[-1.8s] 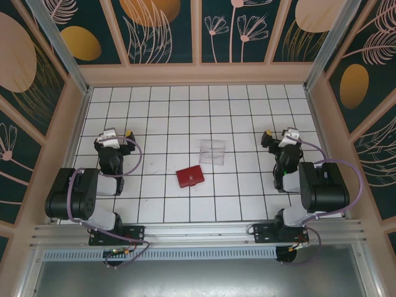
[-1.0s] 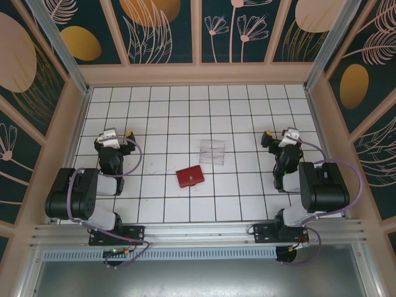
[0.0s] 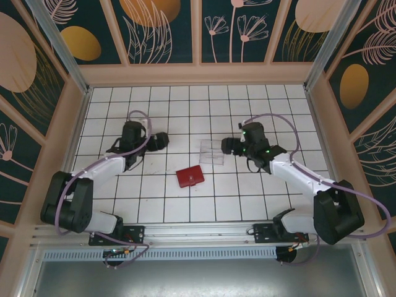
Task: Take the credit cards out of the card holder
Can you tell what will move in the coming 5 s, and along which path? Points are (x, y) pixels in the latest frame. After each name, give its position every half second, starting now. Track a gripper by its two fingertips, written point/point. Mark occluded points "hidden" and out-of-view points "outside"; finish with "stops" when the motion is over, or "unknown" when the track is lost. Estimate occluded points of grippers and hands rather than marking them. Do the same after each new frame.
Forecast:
red card holder: (190, 176) (191, 178) (192, 180) (193, 183) (193, 183) (193, 183) (193, 182) (188, 181) (185, 181) stops
left gripper: (166, 136)/(165, 143) (173, 150)/(171, 156) (179, 163)/(178, 169) (186, 177)/(185, 182) (172, 165)/(171, 171) (167, 165)/(167, 170) (170, 164)/(169, 170) (177, 169)/(172, 176) (181, 174)/(173, 182) (181, 177)/(174, 184) (181, 180)/(174, 186)
right gripper: (224, 148)/(225, 144) (215, 160)/(216, 155) (206, 171)/(206, 166) (197, 183)/(196, 177) (191, 185)/(189, 180) (190, 185)/(188, 180) (190, 185)/(188, 180) (189, 185)/(186, 180) (187, 186)/(184, 181) (186, 187)/(183, 182) (185, 188)/(182, 184)

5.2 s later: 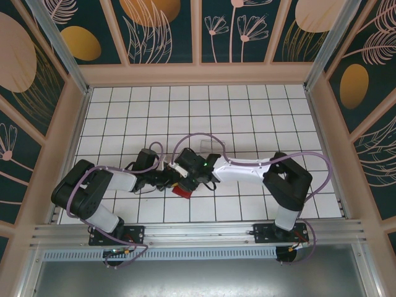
left gripper: (181, 181)/(174, 186) (181, 181)/(174, 186) (182, 181)/(174, 186) (183, 181)/(174, 186) (182, 181)/(174, 186) (182, 181)/(174, 186) (181, 181)/(174, 186) (182, 181)/(174, 186) (181, 180)/(174, 186) (180, 177)/(173, 185) (176, 173)/(170, 181)
right gripper: (185, 189)/(181, 184) (186, 189)/(182, 185) (187, 189)/(183, 185) (188, 189)/(184, 185) (187, 190)/(183, 185) (186, 190)/(182, 186) (185, 190)/(181, 186) (186, 190)/(182, 186) (189, 191)/(185, 186) (192, 189)/(190, 184) (192, 189)/(190, 184)

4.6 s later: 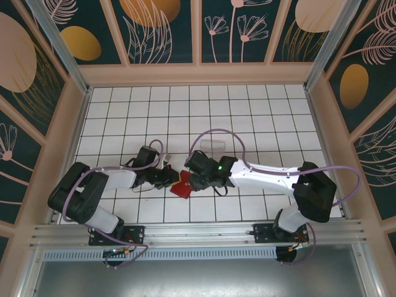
red card holder: (184, 184) (183, 184) (183, 184) (183, 184) (183, 184) (184, 183) (186, 179) (188, 178) (189, 178) (190, 178) (192, 178)
left gripper: (180, 177)/(173, 185) (175, 173)/(169, 180) (170, 168)/(166, 175) (165, 164)/(163, 170) (166, 162)/(164, 168) (173, 164)/(171, 170) (186, 167)/(185, 174) (192, 169)/(191, 175) (193, 169)/(191, 175) (189, 169)/(187, 176) (185, 170)/(183, 176)
right gripper: (193, 189)/(191, 184) (192, 189)/(190, 184) (191, 188)/(189, 184) (190, 188)/(187, 184) (193, 188)/(191, 184) (194, 185)/(193, 182) (195, 180)/(193, 177) (196, 178)/(195, 175) (197, 178)/(196, 175) (201, 178)/(200, 174) (208, 178)/(207, 174)

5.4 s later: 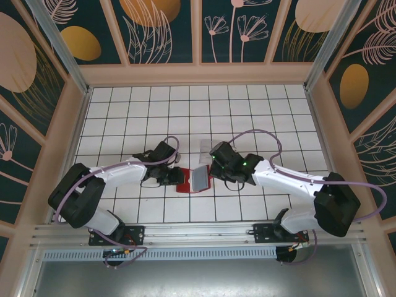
red card holder: (194, 179) (192, 179) (194, 178) (193, 178) (196, 178) (199, 179) stops
left gripper: (184, 176)/(183, 181) (184, 178)/(183, 184) (185, 178)/(184, 184) (182, 176)/(181, 181) (187, 170)/(185, 176) (190, 168)/(188, 175) stops
right gripper: (212, 177)/(211, 173) (209, 173)/(208, 170) (202, 171)/(200, 168) (204, 173)/(203, 169) (212, 177)/(211, 173) (216, 179)/(215, 174) (212, 172)/(211, 167) (211, 178)/(210, 174) (211, 181)/(210, 177) (224, 160)/(223, 156) (223, 154)/(222, 149)

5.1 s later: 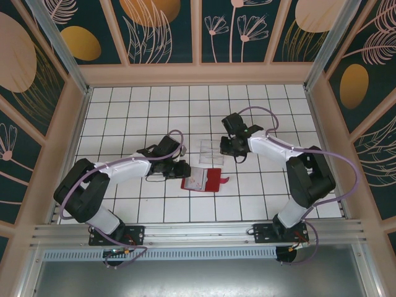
clear plastic tray: (212, 152) (204, 150) (199, 150) stops
right gripper: (222, 153)/(222, 149) (214, 150)/(213, 146) (205, 148)/(204, 144) (202, 154)/(201, 150) (202, 164)/(201, 160) (203, 174)/(202, 170) (203, 179)/(202, 174) (203, 179)/(201, 175) (203, 180)/(202, 175) (206, 180)/(205, 176) (203, 179)/(202, 174)

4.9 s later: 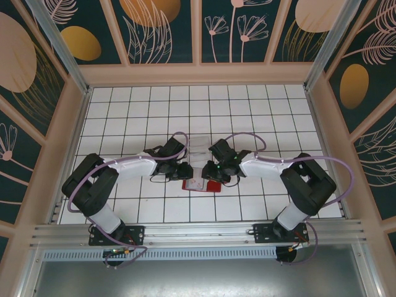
white patterned credit card: (196, 178) (196, 178) (198, 178) (199, 178) (199, 178) (199, 178) (199, 178) (199, 178) (201, 177) (208, 176) (212, 173)
right gripper: (204, 179)/(202, 174) (201, 178)/(200, 174) (203, 178)/(201, 175) (204, 178)/(203, 174) (203, 176)/(201, 172) (207, 180)/(203, 175) (207, 181)/(203, 176) (206, 181)/(204, 177) (209, 180)/(207, 177) (214, 178)/(212, 175) (216, 175)/(215, 172)

